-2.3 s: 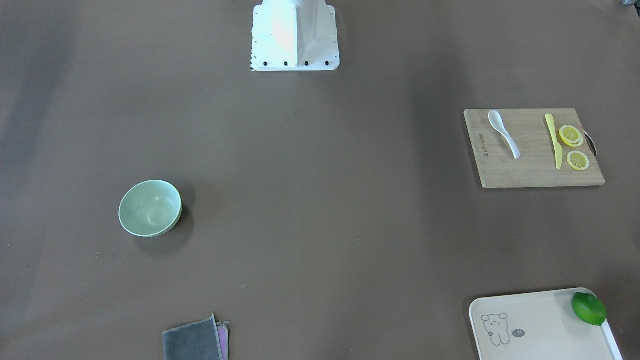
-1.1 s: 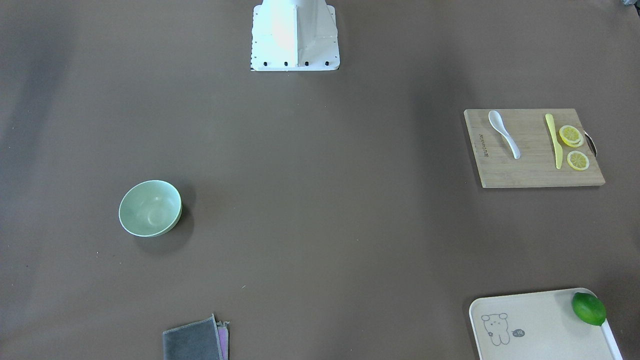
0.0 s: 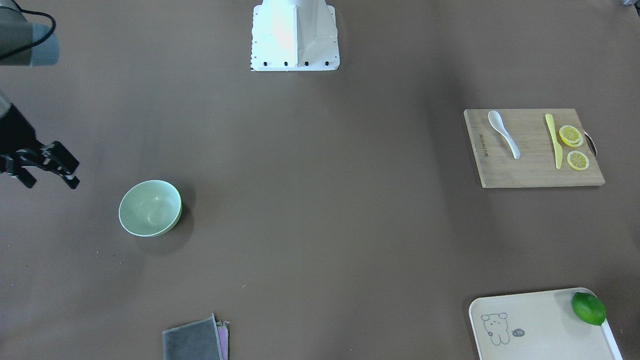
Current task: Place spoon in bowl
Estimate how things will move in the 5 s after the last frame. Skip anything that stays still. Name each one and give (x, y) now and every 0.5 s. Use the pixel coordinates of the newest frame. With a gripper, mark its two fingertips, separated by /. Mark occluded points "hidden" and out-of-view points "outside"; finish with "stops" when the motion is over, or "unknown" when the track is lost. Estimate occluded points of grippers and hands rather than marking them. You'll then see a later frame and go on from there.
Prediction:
pale green bowl: (150, 208) (161, 205) (172, 202) (198, 198) (259, 188) (290, 171) (304, 163) stops
robot's left gripper: outside outside outside outside outside outside outside outside (630, 128)/(604, 125) (581, 142)/(555, 145) (534, 152)/(512, 155)
robot's right gripper: (70, 187)/(30, 186) (137, 199)/(105, 198) (145, 199)/(128, 198) (169, 202)/(168, 202) (242, 182)/(240, 182) (280, 156)/(278, 156) (288, 163)/(265, 159) (228, 175)/(186, 172) (62, 188)/(11, 194) outside outside

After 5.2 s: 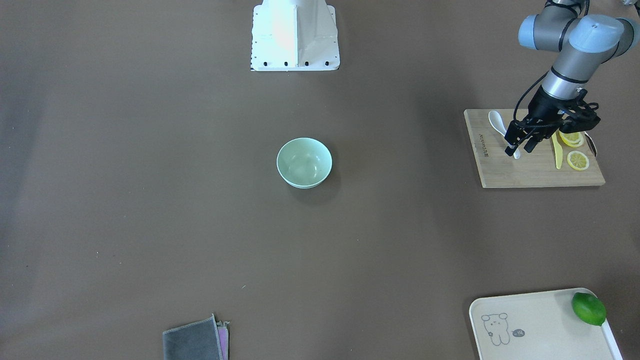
white spoon: (503, 132) (503, 132) (503, 132) (497, 129) (427, 145) (357, 161) (333, 167) (321, 171) (309, 175) stops
robot's left gripper: (527, 152)/(506, 155) (521, 149)/(505, 151) (517, 148)/(506, 150) (507, 146)/(502, 146) (463, 160)/(458, 161) (372, 179)/(367, 181) (325, 181)/(319, 182) (323, 167)/(301, 171) (371, 132)/(334, 138) (489, 117)/(444, 120) (603, 110)/(556, 110)

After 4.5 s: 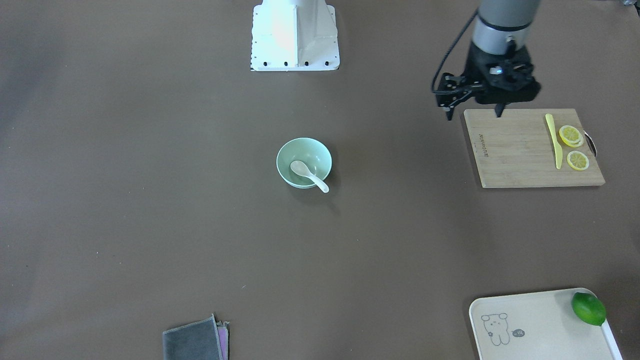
robot's left gripper: (492, 117)/(447, 120) (607, 110)/(559, 110) outside outside outside outside outside stops

